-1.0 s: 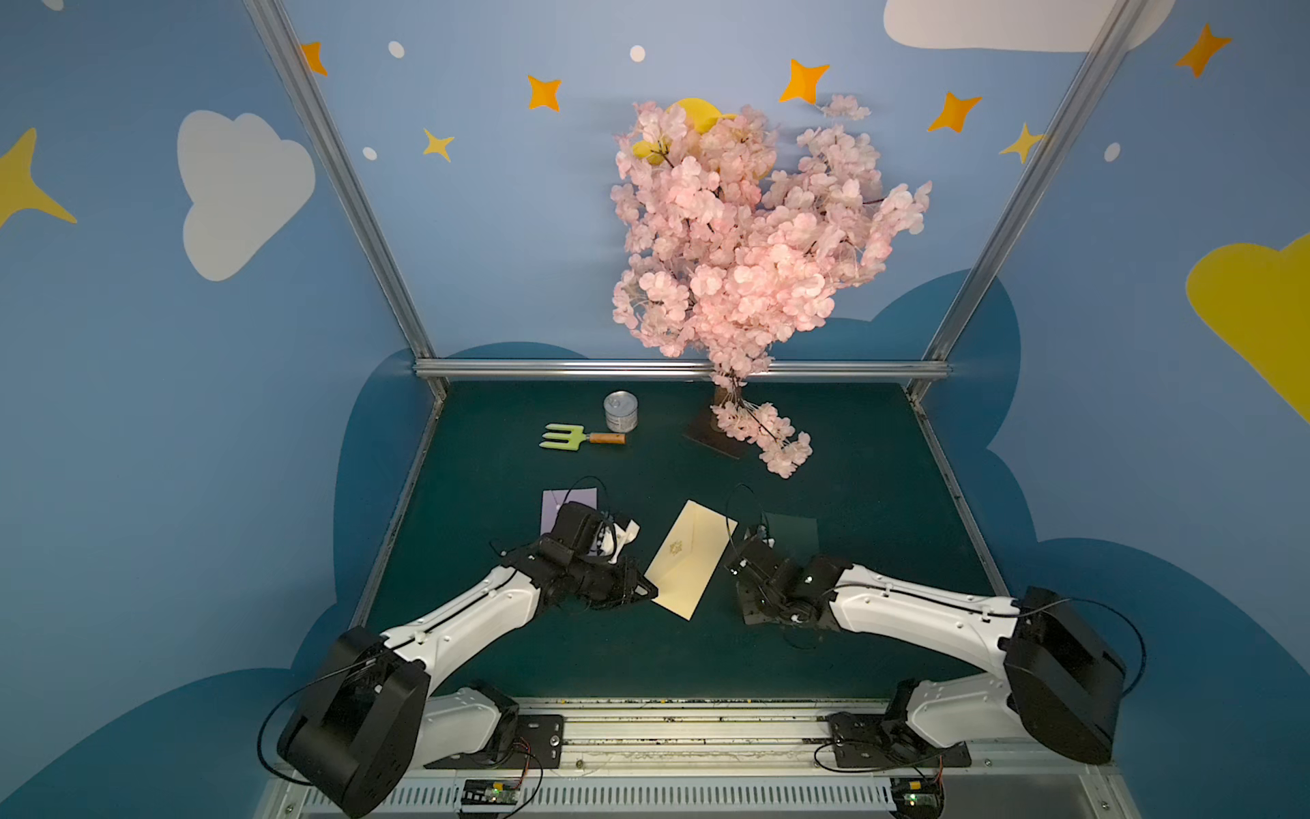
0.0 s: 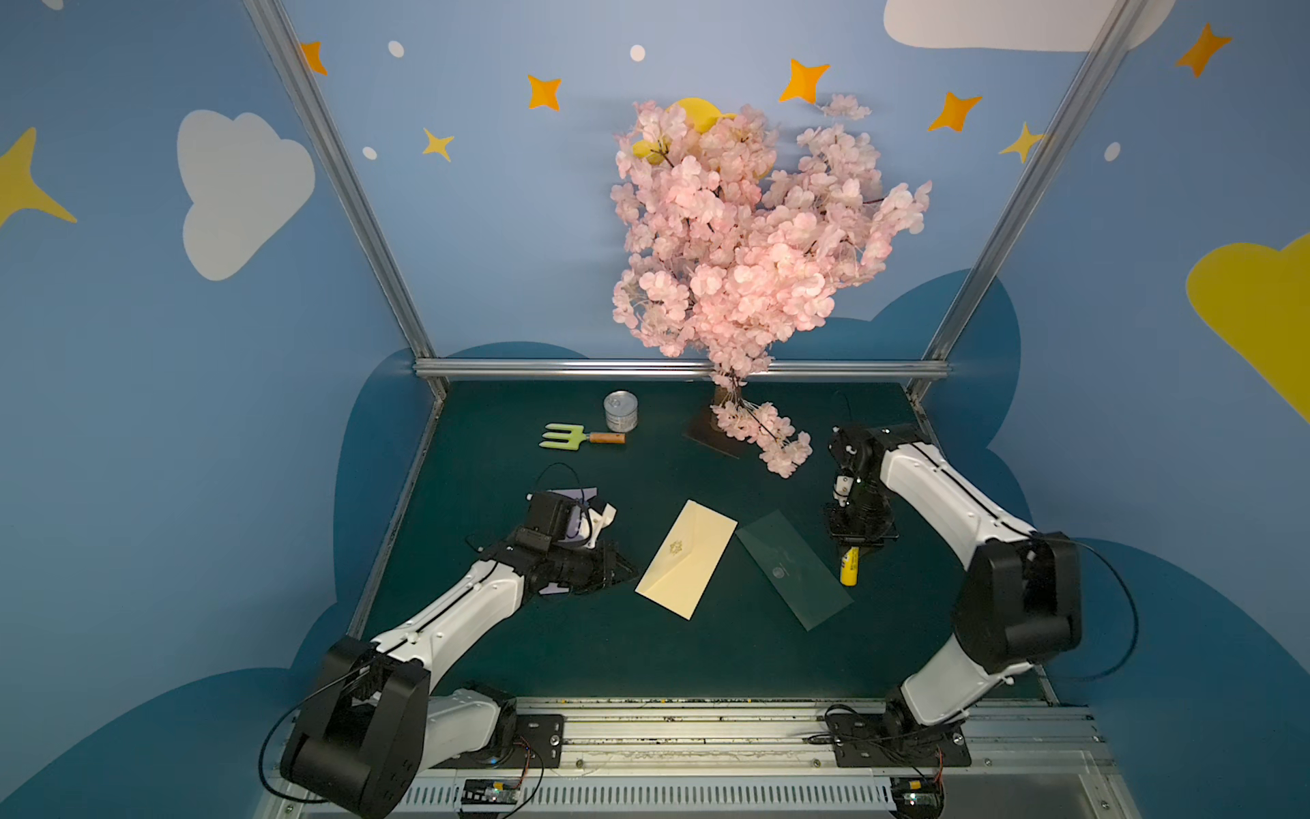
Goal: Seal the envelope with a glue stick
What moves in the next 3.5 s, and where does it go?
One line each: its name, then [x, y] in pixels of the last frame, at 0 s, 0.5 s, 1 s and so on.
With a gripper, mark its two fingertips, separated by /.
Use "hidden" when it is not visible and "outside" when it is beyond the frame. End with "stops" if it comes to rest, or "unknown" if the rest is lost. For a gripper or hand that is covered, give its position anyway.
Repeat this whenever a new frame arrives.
left gripper: [635, 577]/[637, 569] [629, 569]/[632, 560] [624, 560]/[627, 550] [618, 551]/[622, 541] [579, 511]/[583, 497] [560, 504]/[564, 484] [556, 518]/[560, 493] [551, 532]/[556, 502]
right gripper: [841, 551]/[870, 551] [843, 551]/[871, 550] [844, 551]/[873, 549] [845, 551]/[874, 549] [860, 522]/[873, 506] [859, 515]/[864, 495] [847, 523]/[852, 503] [835, 531]/[840, 512]

